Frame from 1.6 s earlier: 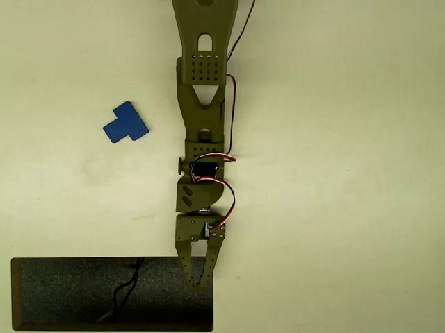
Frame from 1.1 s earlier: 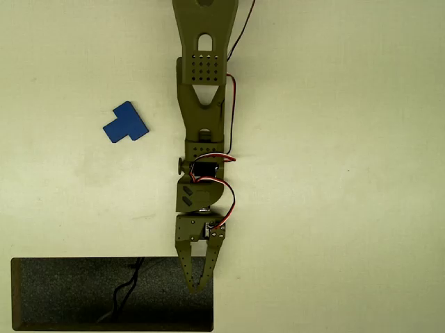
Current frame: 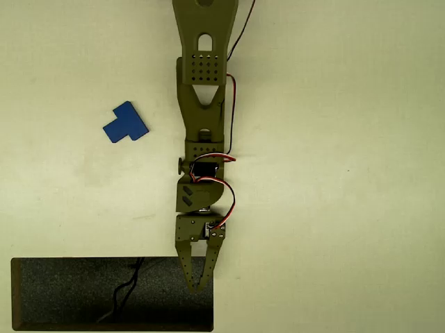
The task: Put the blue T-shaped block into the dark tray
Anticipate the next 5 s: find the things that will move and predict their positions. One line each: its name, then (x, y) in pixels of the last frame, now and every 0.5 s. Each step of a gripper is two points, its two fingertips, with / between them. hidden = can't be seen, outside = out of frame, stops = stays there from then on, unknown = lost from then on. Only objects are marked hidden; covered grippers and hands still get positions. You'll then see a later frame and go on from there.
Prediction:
blue T-shaped block: (127, 123) (127, 123) (127, 123) (127, 123) (127, 123) (127, 123) (127, 123) (127, 123) (117, 140) (104, 165) (105, 175)
olive green gripper: (193, 293)/(199, 293) (197, 295)/(203, 295) (217, 280)/(224, 280) (269, 199)/(279, 200) (224, 148)/(231, 148) (200, 117)/(207, 118) (171, 101)/(178, 102) (144, 102)/(151, 104) (123, 120)/(130, 122) (106, 145)/(112, 146) (97, 156)/(103, 157)

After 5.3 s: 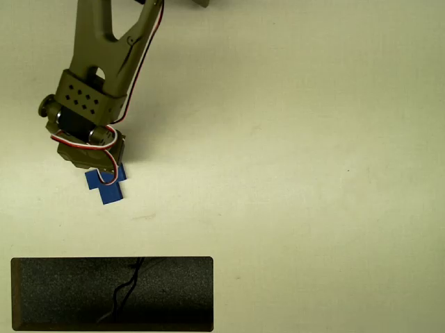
blue T-shaped block: (108, 182) (111, 225) (111, 228) (111, 228) (111, 228) (111, 228) hidden hidden hidden hidden hidden
olive green gripper: (104, 163)/(111, 164) (111, 204)/(118, 205) (111, 207)/(118, 209) (120, 197)/(127, 199) (129, 187)/(136, 189) (114, 199)/(120, 201) (97, 249)/(104, 251) (108, 287)/(115, 288) (155, 300)/(161, 300) (193, 297)/(200, 297) (201, 296)/(207, 296)

